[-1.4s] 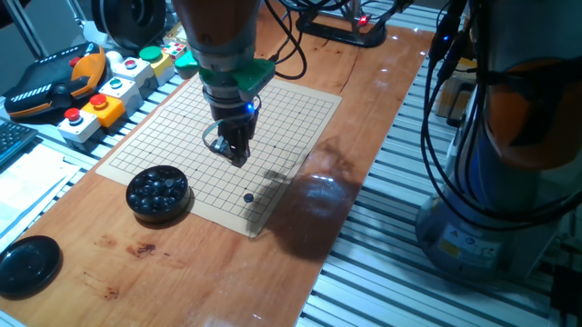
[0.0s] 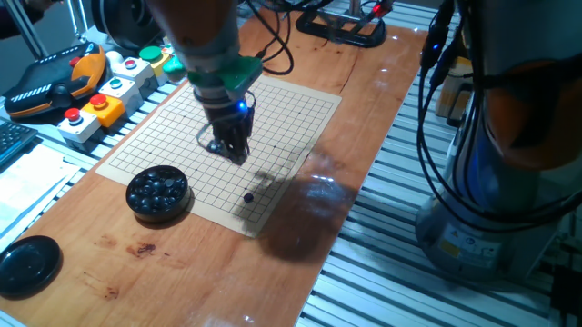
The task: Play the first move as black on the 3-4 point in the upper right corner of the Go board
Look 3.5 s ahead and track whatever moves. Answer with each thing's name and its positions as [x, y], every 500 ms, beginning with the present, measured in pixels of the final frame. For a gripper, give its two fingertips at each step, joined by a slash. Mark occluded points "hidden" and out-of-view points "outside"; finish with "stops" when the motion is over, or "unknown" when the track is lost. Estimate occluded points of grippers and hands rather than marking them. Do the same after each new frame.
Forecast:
gripper: [240, 161]/[240, 161] [225, 141]/[225, 141] [217, 131]/[217, 131] [215, 130]/[215, 130] [216, 129]/[216, 129] [216, 129]/[216, 129] stops

